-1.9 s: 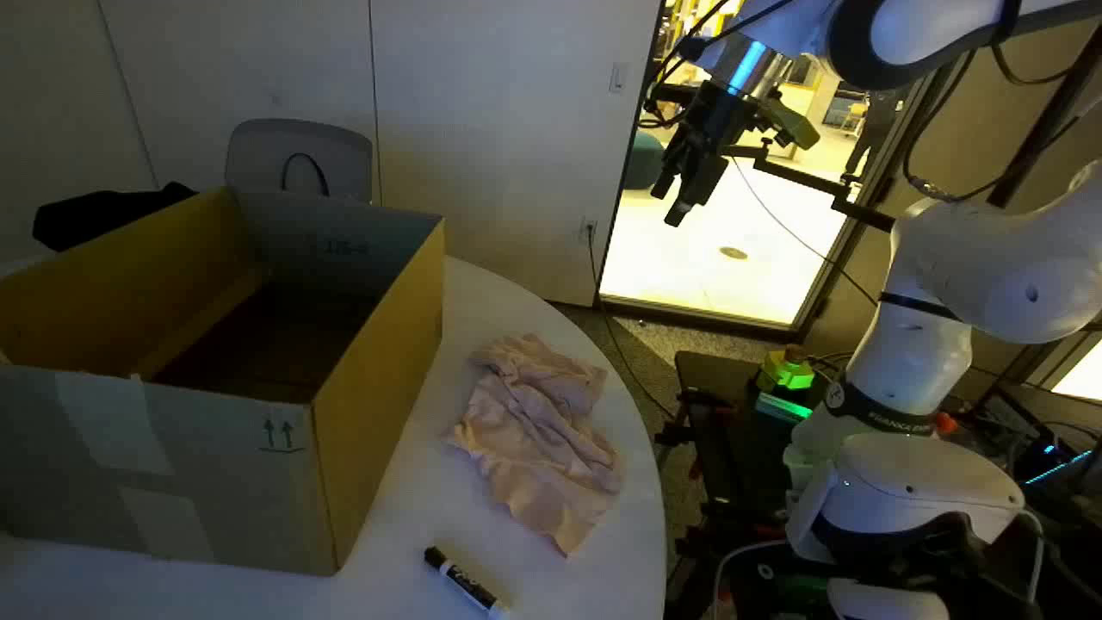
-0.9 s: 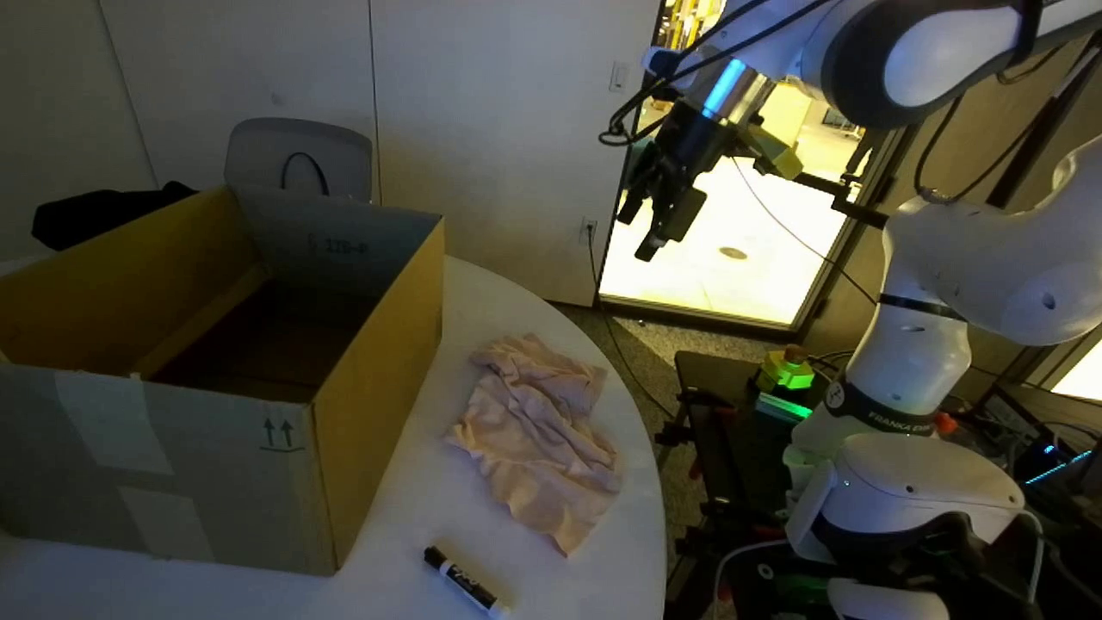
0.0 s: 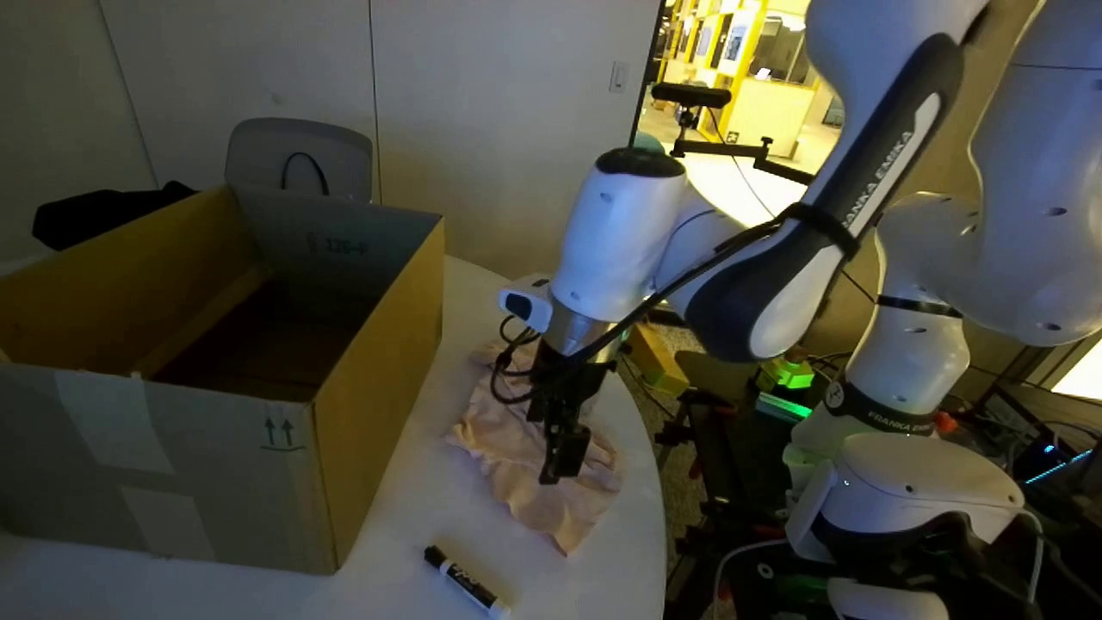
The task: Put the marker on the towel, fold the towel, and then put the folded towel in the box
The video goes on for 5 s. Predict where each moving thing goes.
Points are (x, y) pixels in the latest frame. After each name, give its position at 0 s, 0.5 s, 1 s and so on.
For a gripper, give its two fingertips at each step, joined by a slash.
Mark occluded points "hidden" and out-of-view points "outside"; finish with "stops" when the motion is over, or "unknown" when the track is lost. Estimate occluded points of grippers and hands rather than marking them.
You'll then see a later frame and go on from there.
black and white marker: (467, 584) (467, 584) (467, 584) (467, 584) (466, 585) (460, 590) (464, 504) (486, 411) (519, 399) (538, 404) (536, 408)
gripper: (533, 422)/(547, 479) (468, 493)/(460, 561) (461, 546)/outside (474, 553)/outside (466, 573)/(463, 618) (469, 585)/(470, 602) (471, 502)/(472, 516) (492, 405)/(491, 416) (525, 393)/(522, 403) (545, 404)/(542, 414) (549, 386)/(539, 421)

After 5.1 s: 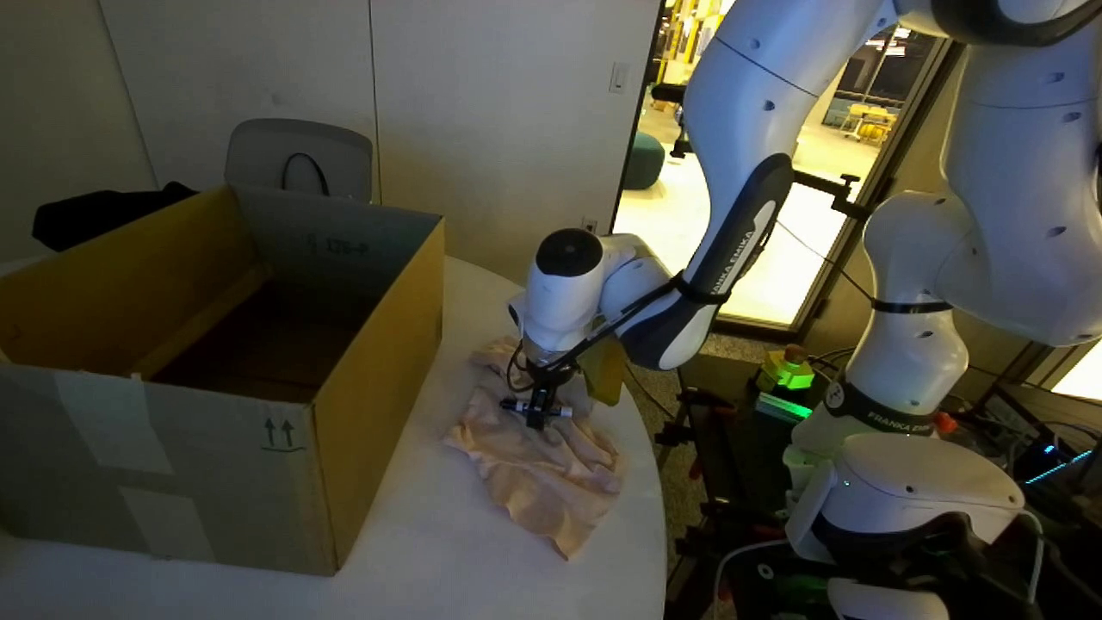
pale pink towel: (535, 441) (535, 441) (535, 441) (534, 434) (532, 422) (529, 410) (529, 393) stops
gripper: (549, 384)/(538, 423) (542, 420)/(539, 472) (555, 489)/(572, 550) (546, 492)/(565, 550) (543, 494)/(553, 523) (532, 457)/(532, 457) (527, 345)/(527, 347) (555, 345)/(553, 353) (572, 326)/(563, 355) (575, 313)/(564, 343) (551, 358)/(550, 388)

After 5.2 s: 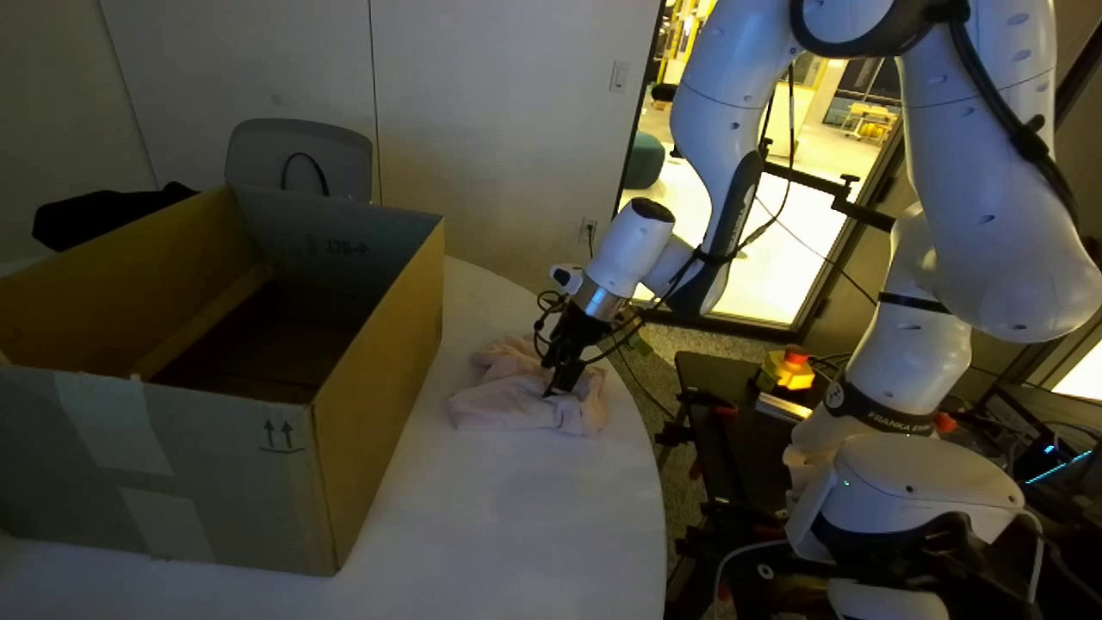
pale pink towel: (530, 389) (532, 391) (532, 391) (540, 389) (544, 387) (544, 386) (540, 379) (522, 332) (500, 271) (474, 210) (372, 190)
gripper: (546, 369)/(549, 400) (552, 377)/(565, 409) (537, 376)/(550, 412) (548, 387)/(562, 428) (563, 392)/(579, 429) (561, 397)/(568, 412) (556, 389)/(556, 389) (542, 368)/(543, 368) (527, 296)/(527, 296) (494, 180)/(495, 180) (400, 165)/(400, 166)

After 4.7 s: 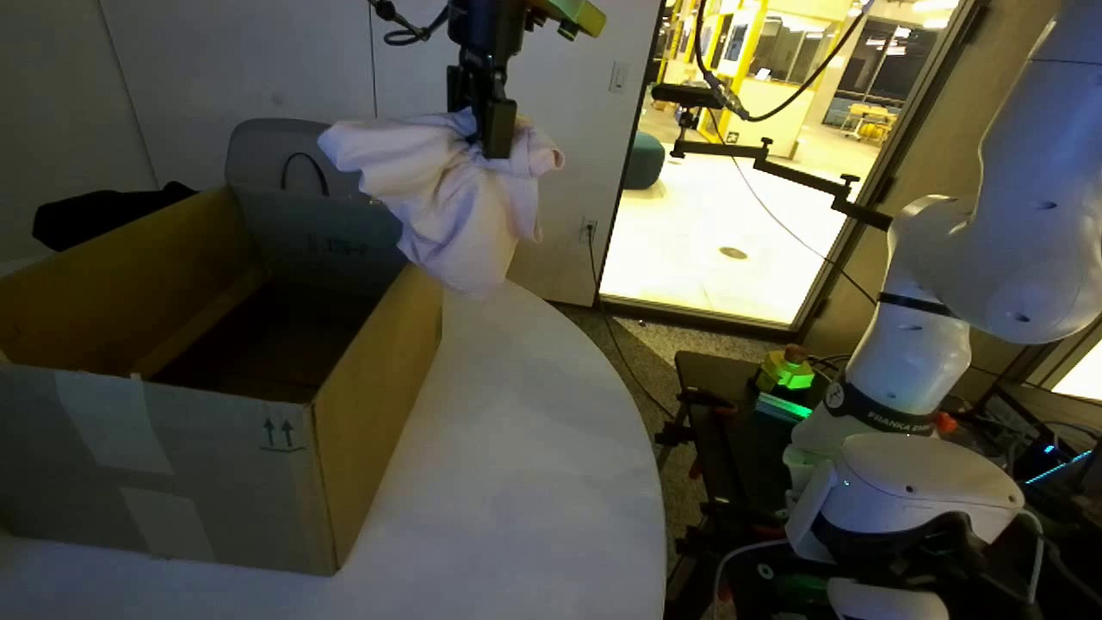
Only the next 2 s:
pale pink towel: (449, 193) (338, 192) (298, 236) (301, 316) (303, 386)
gripper: (469, 163)/(469, 163) (363, 174)/(363, 174) (309, 197)/(311, 213) (333, 176)/(342, 215) (418, 124)/(430, 158)

